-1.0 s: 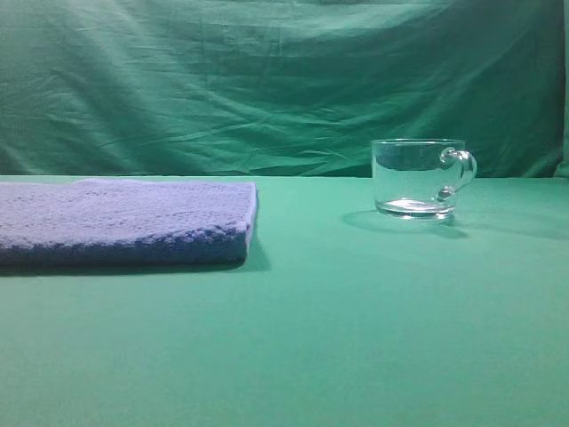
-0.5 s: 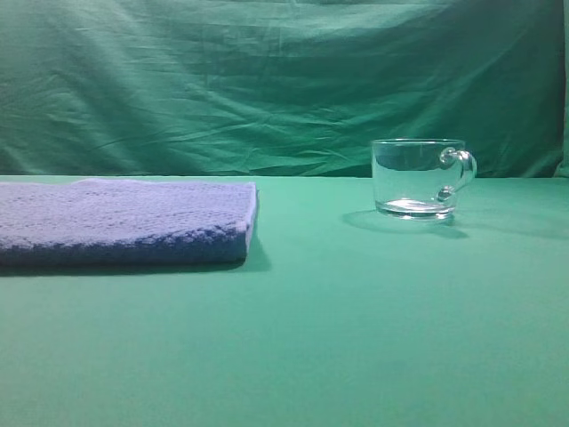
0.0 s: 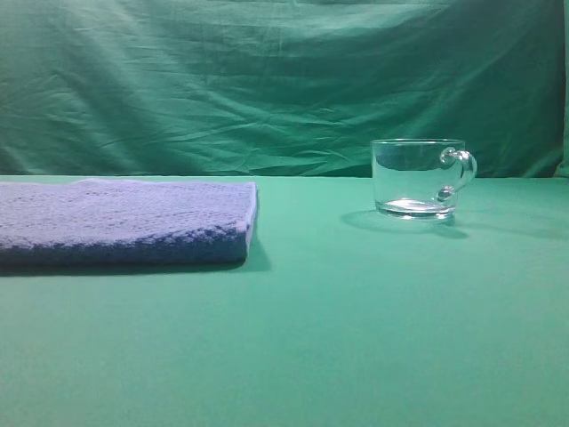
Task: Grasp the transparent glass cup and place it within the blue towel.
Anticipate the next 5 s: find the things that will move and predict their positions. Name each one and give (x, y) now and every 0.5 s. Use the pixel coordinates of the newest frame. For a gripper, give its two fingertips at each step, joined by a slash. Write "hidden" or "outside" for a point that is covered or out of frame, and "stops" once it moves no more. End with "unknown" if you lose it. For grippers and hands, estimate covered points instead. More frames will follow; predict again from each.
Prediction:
transparent glass cup: (421, 179) (421, 179) (421, 179) (421, 179) (421, 179) (421, 179) (381, 149) (280, 75) (163, 54) (77, 168) (78, 169)
black robot gripper: outside outside outside outside outside outside (397, 156)/(446, 147) (302, 80)/(331, 77) (189, 59)/(206, 58) (104, 177)/(128, 172) (92, 181)/(156, 169)

